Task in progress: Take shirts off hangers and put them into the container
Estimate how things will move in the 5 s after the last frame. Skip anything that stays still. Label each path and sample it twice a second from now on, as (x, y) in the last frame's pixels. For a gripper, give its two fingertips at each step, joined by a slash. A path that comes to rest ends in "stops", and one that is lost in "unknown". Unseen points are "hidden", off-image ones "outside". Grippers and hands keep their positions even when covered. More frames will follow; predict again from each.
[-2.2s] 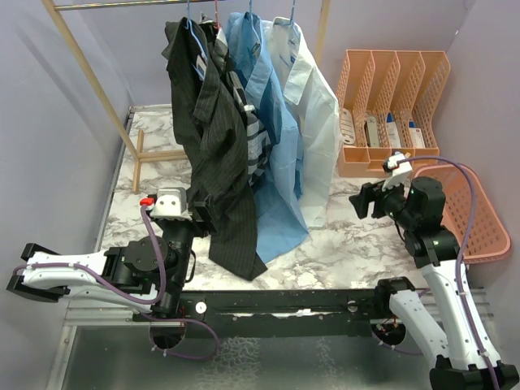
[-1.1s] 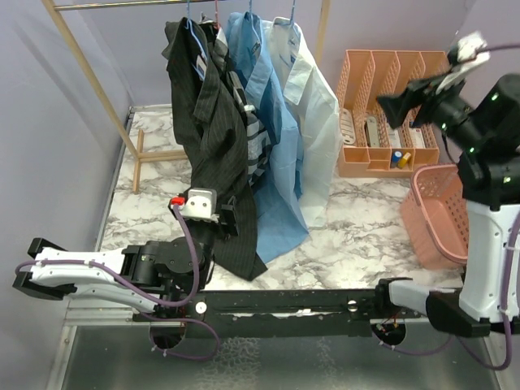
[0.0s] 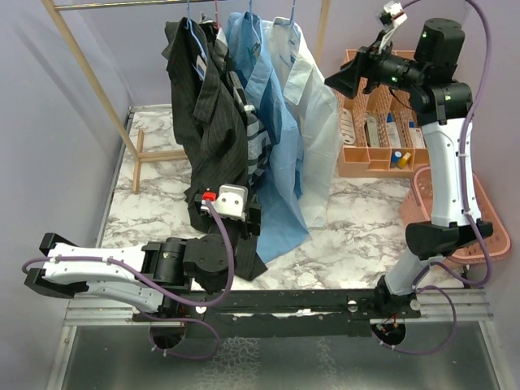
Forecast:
white shirt: (309, 120) (309, 120) (311, 120) (314, 120) (323, 118) (336, 136) (348, 156) (357, 171) (363, 180) (362, 189) (359, 197)
light blue wire hanger: (292, 53) (292, 53) (290, 56) (294, 54) (304, 46) (322, 67) (337, 86) (349, 99) (349, 104) (343, 115) (335, 124)
robot's left gripper: (225, 191)/(254, 196) (229, 177)/(255, 182) (227, 105)/(248, 107) (262, 102)/(292, 111) (262, 108)/(298, 121) (264, 109)/(300, 122) (277, 110)/(311, 125) (285, 108)/(317, 124) (287, 105)/(319, 121) (286, 106)/(316, 123) (301, 108)/(321, 120)
robot's right gripper: (325, 79)/(338, 68) (311, 84)/(323, 74) (316, 80)/(318, 79) (324, 75)/(324, 75) (343, 58)/(343, 58) (365, 64)/(365, 64) (399, 114)/(399, 114) (401, 119)/(401, 119) (417, 134)/(417, 134) (407, 151)/(407, 151) (398, 164)/(398, 164)

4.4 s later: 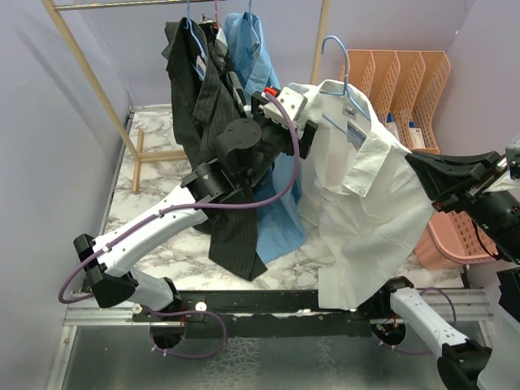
white shirt: (362, 187) (360, 195) (358, 203) (349, 191) (332, 203) (331, 203) (332, 203) (333, 201) (347, 195) (357, 194) (359, 193)
light blue wire hanger: (344, 112) (337, 122) (329, 132) (327, 104) (322, 114) (329, 115) (333, 115) stops
robot's left gripper: (285, 106)/(316, 122) (299, 107)/(322, 120) (313, 113)/(313, 113) (313, 91)/(313, 91) (303, 108)/(303, 108) (318, 99)/(318, 99) (317, 100)/(317, 100) (317, 101)/(317, 101) (296, 111)/(323, 127) (253, 107)/(289, 125) (264, 106)/(298, 126)
robot's right gripper: (409, 148)/(409, 148) (400, 163)/(400, 163) (391, 164)/(391, 164) (379, 126)/(379, 126) (371, 129)/(394, 114) (365, 159)/(385, 138) (343, 174)/(357, 158) (341, 175)/(342, 174) (366, 137)/(366, 137) (375, 136)/(375, 136) (384, 130)/(384, 130)

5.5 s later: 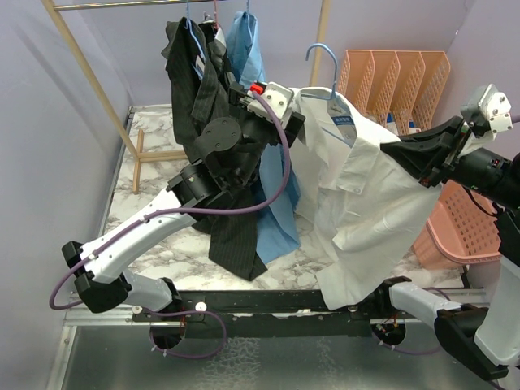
white shirt: (361, 190) (360, 197) (359, 197) (358, 197) (355, 195) (352, 193) (350, 192) (352, 194) (351, 192) (350, 186) (355, 187)
light blue wire hanger: (335, 116) (327, 127) (322, 127) (316, 128) (314, 125) (315, 120) (316, 116) (317, 118) (318, 117) (321, 107) (327, 107)
robot's left gripper: (260, 89)/(296, 107) (273, 90)/(297, 103) (288, 100)/(288, 100) (287, 102)/(297, 109) (285, 98)/(285, 98) (281, 99)/(295, 108) (276, 93)/(292, 103) (296, 106)/(297, 106) (282, 86)/(301, 99) (277, 82)/(294, 93) (275, 87)/(300, 104)
robot's right gripper: (380, 138)/(380, 138) (372, 149)/(372, 149) (371, 148)/(371, 148) (368, 147)/(368, 147) (356, 147)/(356, 147) (361, 136)/(361, 136) (355, 140)/(355, 140) (356, 138)/(356, 138) (356, 138)/(356, 138) (361, 124)/(361, 124) (369, 126)/(369, 126)

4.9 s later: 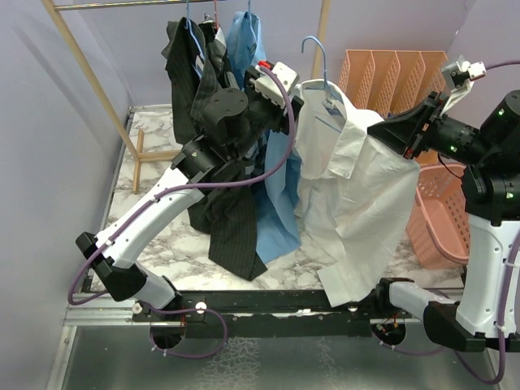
white shirt: (354, 187) (355, 189) (353, 192) (353, 193) (359, 176) (369, 146) (375, 161) (369, 167) (373, 170) (366, 166) (363, 164)
light blue wire hanger: (327, 106) (326, 113) (324, 116) (325, 114) (334, 97) (349, 68) (351, 92) (349, 101) (355, 111) (352, 102) (351, 100)
robot's left gripper: (275, 83)/(300, 99) (277, 95)/(302, 112) (292, 90)/(314, 106) (310, 98)/(310, 98) (307, 92)/(308, 93) (308, 73)/(309, 74) (312, 91)/(312, 91) (307, 102)/(307, 103) (308, 104)/(308, 104) (302, 93)/(303, 94) (296, 89)/(297, 89)
robot's right gripper: (368, 125)/(368, 125) (367, 132)/(367, 132) (364, 135)/(364, 135) (363, 135)/(363, 135) (364, 129)/(368, 124) (396, 108)/(423, 93) (387, 125)/(411, 112) (386, 137)/(409, 127) (420, 142)/(451, 132) (396, 174)/(429, 163) (419, 167)/(460, 159)

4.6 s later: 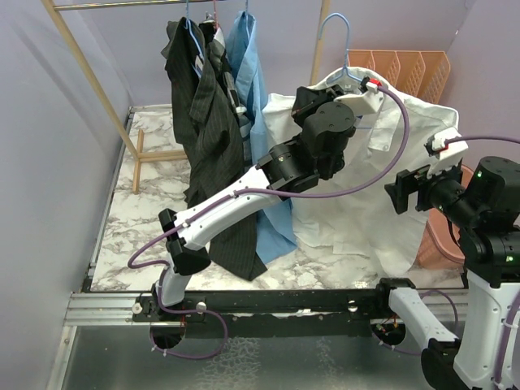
white shirt: (364, 164) (363, 164) (362, 165) (362, 165) (359, 168) (356, 176) (331, 175) (321, 175) (325, 175) (326, 178) (328, 183)
light blue wire hanger: (351, 99) (352, 100) (352, 101) (353, 102) (344, 110) (327, 119) (297, 121) (296, 120) (317, 117) (321, 125) (322, 136)
robot's left gripper: (300, 91)/(301, 91) (296, 89)/(297, 89) (299, 93)/(299, 94) (301, 96)/(302, 96) (295, 112)/(295, 112) (284, 117)/(284, 117) (240, 122)/(240, 122) (249, 117)/(249, 117) (274, 117)/(274, 118) (281, 124)/(282, 124) (274, 139)/(275, 139)
robot's right gripper: (388, 182)/(419, 169) (432, 161)/(476, 155) (381, 167)/(408, 149) (362, 163)/(379, 148) (384, 140)/(384, 140) (428, 123)/(428, 123) (473, 85)/(473, 85) (369, 152)/(393, 133) (351, 169)/(369, 152) (357, 149)/(373, 141) (402, 125)/(402, 125)

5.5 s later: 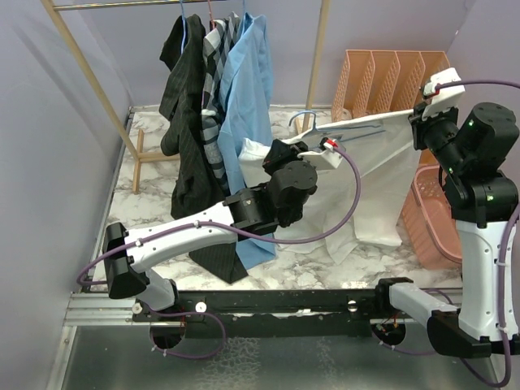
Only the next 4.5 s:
white shirt: (336, 182) (340, 179) (340, 177) (333, 178) (326, 178) (318, 182) (309, 189) (305, 196) (308, 199) (309, 200)
light blue wire hanger: (317, 140) (321, 129) (323, 125) (323, 129) (323, 134) (322, 137) (318, 137) (319, 142) (332, 154) (343, 161)
robot's left gripper: (274, 141)/(274, 142) (276, 131)/(277, 132) (274, 101)/(274, 102) (275, 99)/(275, 100) (265, 103)/(265, 104) (256, 107)/(257, 108) (250, 110)/(250, 111) (265, 121)/(266, 121) (288, 131)/(288, 132) (306, 133)/(306, 133)
robot's right gripper: (417, 111)/(417, 111) (431, 101)/(431, 101) (434, 122)/(434, 122) (433, 131)/(433, 131) (418, 133)/(418, 133) (392, 150)/(392, 150) (414, 150)/(445, 131) (398, 163)/(423, 142) (381, 176)/(398, 154) (386, 169)/(386, 169)

